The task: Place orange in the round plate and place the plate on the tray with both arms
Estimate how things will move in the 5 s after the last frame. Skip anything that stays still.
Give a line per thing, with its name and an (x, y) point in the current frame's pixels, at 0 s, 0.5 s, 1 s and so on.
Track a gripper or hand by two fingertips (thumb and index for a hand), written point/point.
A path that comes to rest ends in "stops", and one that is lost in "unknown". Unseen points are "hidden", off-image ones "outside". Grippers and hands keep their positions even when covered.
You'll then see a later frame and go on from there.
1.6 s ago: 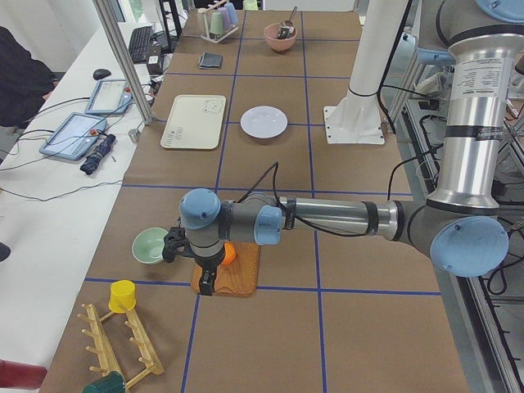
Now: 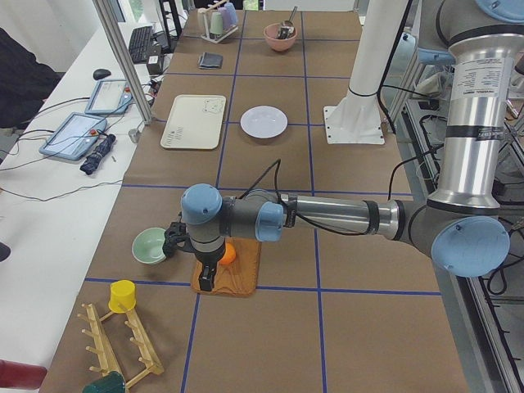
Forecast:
orange: (225, 254) (225, 254) (225, 254) (225, 254) (225, 254) (225, 254) (225, 254) (225, 254) (219, 230) (213, 203) (206, 177)
robot's left gripper: (211, 286)/(218, 257) (205, 269)/(215, 242) (217, 249)/(220, 224) (224, 257)/(227, 233) (225, 261)/(228, 238) (223, 260)/(227, 237) (223, 262)/(227, 239) (224, 263)/(228, 240) (223, 262)/(227, 241) (219, 248)/(223, 231) (203, 194)/(206, 180)

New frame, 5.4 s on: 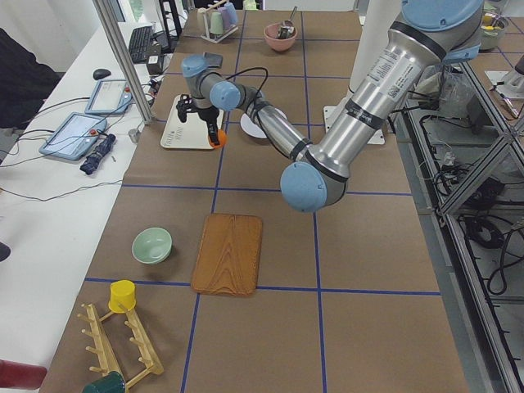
orange: (218, 138) (246, 123) (259, 117) (262, 119) (264, 121) stops
robot's left gripper: (217, 146)/(217, 133) (252, 121)/(249, 110) (264, 124)/(261, 114) (267, 124)/(265, 114) (267, 126)/(265, 117) (266, 124)/(263, 111) (253, 123)/(251, 109) (224, 150)/(222, 134) (202, 176)/(203, 160) (193, 183)/(195, 166) (187, 192)/(190, 175)
robot's right gripper: (261, 9)/(263, 2) (261, 8)/(262, 2) (260, 8)/(262, 3) (260, 8)/(261, 3) (260, 8)/(261, 3) (259, 8)/(260, 2) (254, 10)/(254, 6) (242, 31)/(242, 26) (244, 65)/(248, 62) (251, 83)/(255, 84) (254, 92)/(259, 95)

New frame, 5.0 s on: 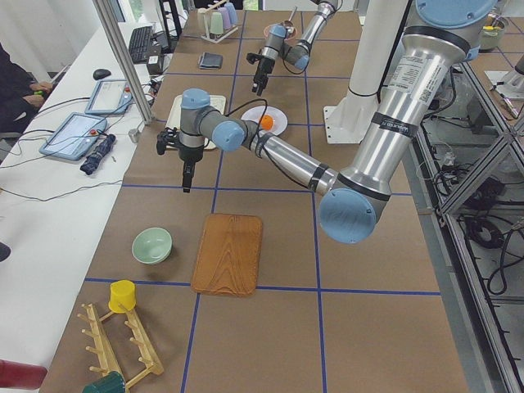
orange: (266, 123) (266, 123) (266, 123) (266, 123) (266, 123) (266, 123) (264, 124) (259, 126) (254, 128) (249, 125) (231, 119)
white round plate: (264, 122) (264, 122) (264, 122) (264, 122) (264, 122) (264, 122) (263, 122) (261, 123) (259, 124) (255, 121) (237, 116)
person's left hand: (47, 84)/(52, 88) (47, 80)/(52, 83) (47, 76)/(52, 79) outside outside outside (83, 6)/(81, 10) outside outside outside outside
person's right hand: (39, 97)/(43, 101) (42, 90)/(47, 94) (45, 83)/(50, 87) (52, 64)/(56, 69) (61, 41)/(63, 46) (50, 27)/(51, 33) (26, 25)/(27, 32) outside outside outside outside
robot's left gripper: (187, 191)/(190, 174) (186, 194)/(189, 177) (187, 196)/(190, 179) (187, 198)/(190, 181) (187, 200)/(189, 183) stops
robot's right gripper: (254, 92)/(259, 95) (259, 97)/(264, 101) (260, 102)/(265, 106) (262, 105)/(267, 109) (263, 107)/(268, 111) (263, 108)/(268, 112) (263, 109)/(268, 113) (262, 112)/(266, 114) (262, 113)/(263, 114) (259, 112)/(260, 112) (245, 103)/(246, 103)

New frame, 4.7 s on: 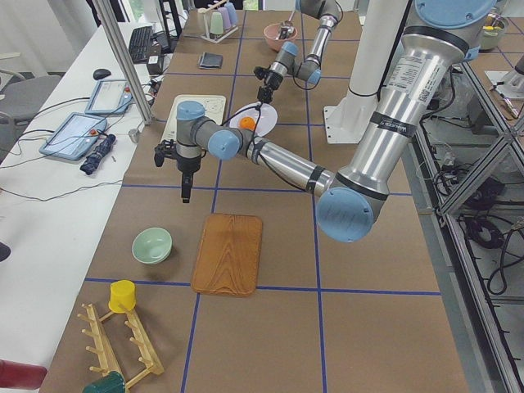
orange: (247, 124) (221, 115) (195, 106) hidden hidden hidden hidden hidden hidden (190, 116) (190, 116)
white round plate: (254, 120) (228, 113) (202, 105) (191, 105) (191, 108) (193, 111) (196, 114) stops
person's right hand: outside outside outside outside outside outside outside (50, 37)/(49, 44) (51, 63)/(52, 69) (51, 84)/(54, 89) (49, 86)/(51, 91)
robot's left gripper: (186, 202)/(189, 185) (186, 203)/(189, 186) (185, 203)/(188, 187) (182, 201)/(185, 185) (182, 200)/(184, 184) (182, 201)/(184, 184) (182, 201)/(184, 184) (182, 200)/(184, 184) (182, 200)/(187, 183) (185, 221)/(192, 201) (192, 253)/(201, 229)
robot's right gripper: (257, 110)/(257, 110) (236, 98)/(236, 99) (210, 94)/(211, 95) (200, 95)/(201, 96) (201, 100)/(202, 101) (204, 104)/(205, 104) (207, 102)/(214, 103) (209, 81)/(218, 77) (222, 46)/(226, 39) (236, 21)/(234, 12) (254, 12)/(252, 5)

